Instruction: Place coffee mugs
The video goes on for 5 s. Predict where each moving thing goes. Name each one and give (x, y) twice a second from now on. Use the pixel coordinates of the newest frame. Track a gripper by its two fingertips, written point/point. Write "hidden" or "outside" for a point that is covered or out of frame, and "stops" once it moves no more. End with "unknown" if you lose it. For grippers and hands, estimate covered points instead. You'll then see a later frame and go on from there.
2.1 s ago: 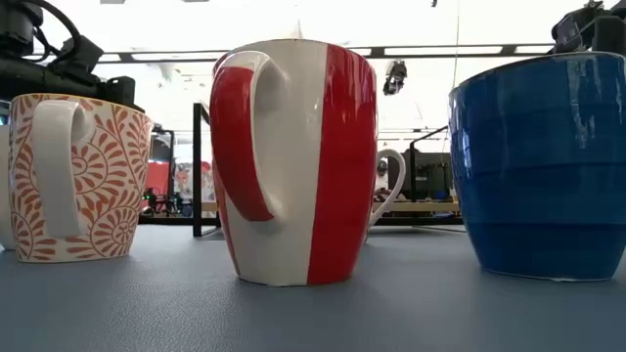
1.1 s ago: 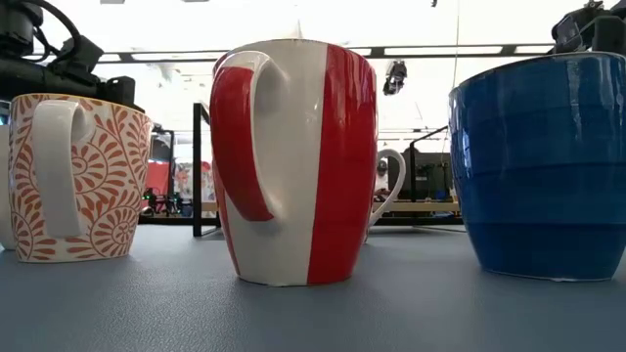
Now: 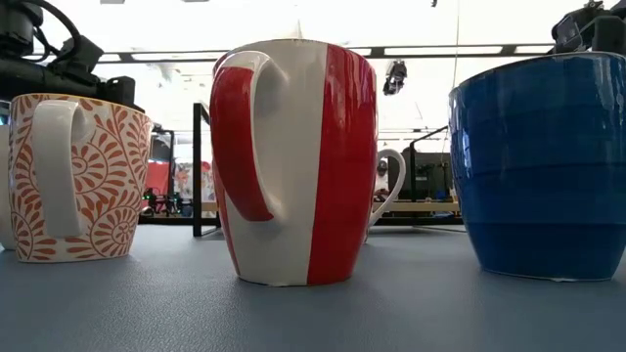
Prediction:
robot's left gripper: (144, 113)/(144, 113) (144, 113)/(144, 113) (144, 113)/(144, 113) (163, 98)/(163, 98) (164, 50)/(164, 50) outside outside (324, 22)/(324, 22) (333, 104)/(332, 98) (330, 148)/(331, 146) (329, 162)/(329, 162)
robot's right gripper: (483, 96)/(483, 96) (483, 96)/(483, 96) (486, 92)/(486, 92) (497, 48)/(497, 49) (473, 15)/(473, 15) outside outside outside outside outside outside

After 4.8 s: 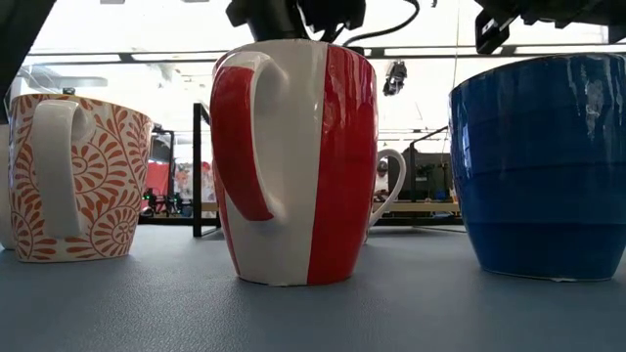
white mug with thin handle: (342, 191) (337, 183) (339, 135) hidden hidden hidden hidden hidden hidden hidden hidden
robot's left gripper: (328, 167)/(328, 166) (328, 156)/(328, 156) (333, 119)/(333, 119) (314, 135)/(314, 135) (306, 141)/(306, 141) (304, 150)/(304, 150) (302, 152)/(303, 152) (297, 153)/(300, 153) (297, 141)/(301, 140) (347, 79)/(350, 75) (368, 92)/(368, 91)

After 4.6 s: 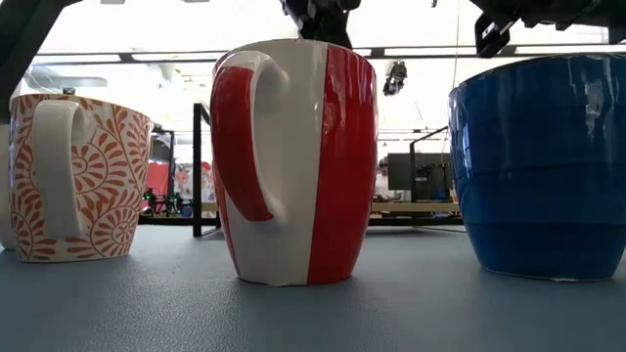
robot's left gripper: (354, 74)/(357, 71) (368, 102)/(368, 102) (344, 154)/(344, 154) (307, 172)/(307, 172) (330, 170)/(330, 170) (320, 170)/(320, 170) (317, 163)/(317, 163) (305, 159)/(305, 159) (286, 165)/(286, 165) (293, 152)/(293, 152) (344, 79)/(344, 79)

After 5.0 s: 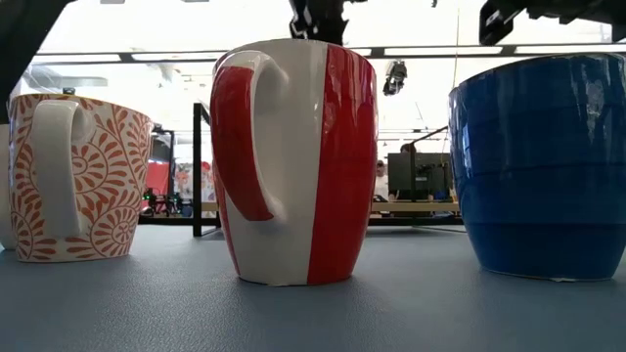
robot's left gripper: (344, 79)/(344, 79) (334, 61)/(334, 61) (289, 61)/(289, 61) (295, 50)/(295, 50) (286, 62)/(286, 62) (265, 53)/(265, 53) (270, 56)/(270, 56) (274, 50)/(274, 50) (280, 50)/(280, 50) (284, 45)/(284, 45) (284, 46)/(284, 46)
robot's right gripper: outside outside outside outside outside (419, 39)/(419, 39) (476, 86)/(476, 86) (495, 109)/(483, 118) (492, 136)/(483, 140) (483, 150)/(474, 152) (481, 158)/(479, 158)

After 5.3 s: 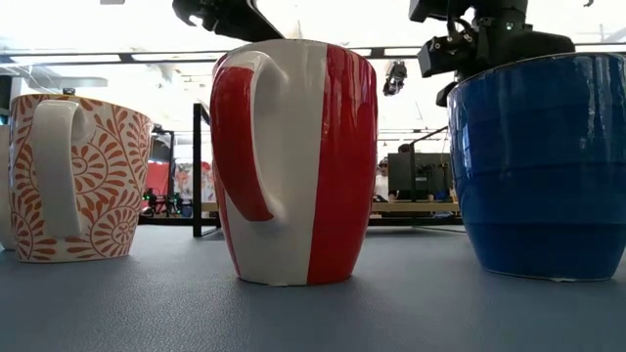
white mug with grey lattice pattern: hidden (436, 144) (386, 150) (375, 168) (373, 170) (373, 170) (373, 171) (373, 171) (373, 171) (376, 172) (380, 174)
robot's right gripper: (478, 150)/(478, 150) (431, 110)/(431, 110) (388, 111)/(388, 111) (383, 138)/(383, 138) (385, 142)/(387, 142) (381, 141)/(387, 141) (383, 137)/(389, 136) (372, 104)/(375, 105) (357, 133)/(357, 133) (364, 149)/(364, 149) (376, 152)/(376, 152)

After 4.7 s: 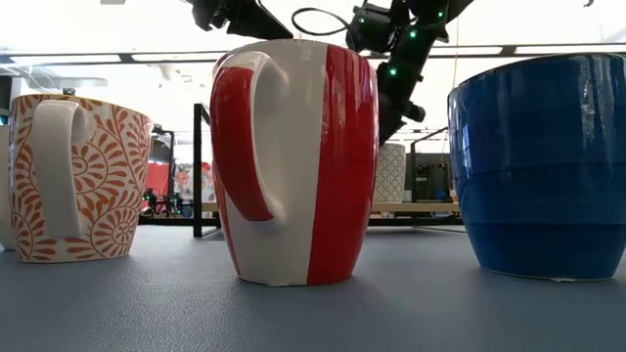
white mug with grey lattice pattern: (379, 173) (381, 174) (384, 174) (390, 175) (394, 175) (398, 175) stops
robot's left gripper: (292, 38)/(292, 38) (292, 38)/(292, 38) (292, 39)/(292, 39) (292, 39)/(292, 39) (292, 39)/(292, 39) (294, 35)/(294, 35) (296, 23)/(296, 23) outside (277, 37)/(277, 37) (299, 32)/(300, 20) (297, 97)/(297, 81)
robot's right gripper: (370, 150)/(370, 150) (374, 145)/(374, 145) (356, 147)/(356, 147) (365, 151)/(365, 151) (371, 152)/(371, 152) (366, 89)/(366, 89) (402, 48)/(402, 48) (445, 35)/(445, 35) (451, 19)/(451, 19) (459, 8)/(459, 8) (460, 12)/(460, 12)

